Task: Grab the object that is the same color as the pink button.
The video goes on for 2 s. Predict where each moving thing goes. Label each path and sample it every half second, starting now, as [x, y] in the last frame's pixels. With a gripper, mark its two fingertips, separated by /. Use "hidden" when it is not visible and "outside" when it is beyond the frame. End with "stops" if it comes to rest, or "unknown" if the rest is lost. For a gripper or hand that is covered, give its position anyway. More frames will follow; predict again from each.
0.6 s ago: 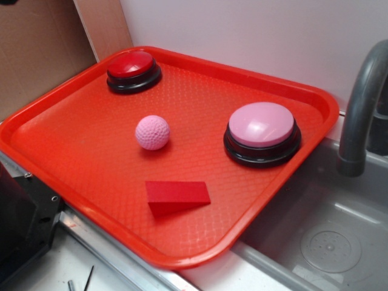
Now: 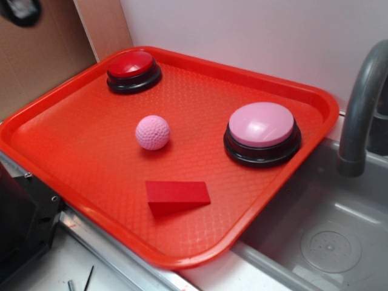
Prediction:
robot's right gripper: [25, 14]/[49, 25] [126, 61]/[123, 84] [162, 117]/[163, 146] [172, 132]/[173, 162] [163, 137]/[164, 156]

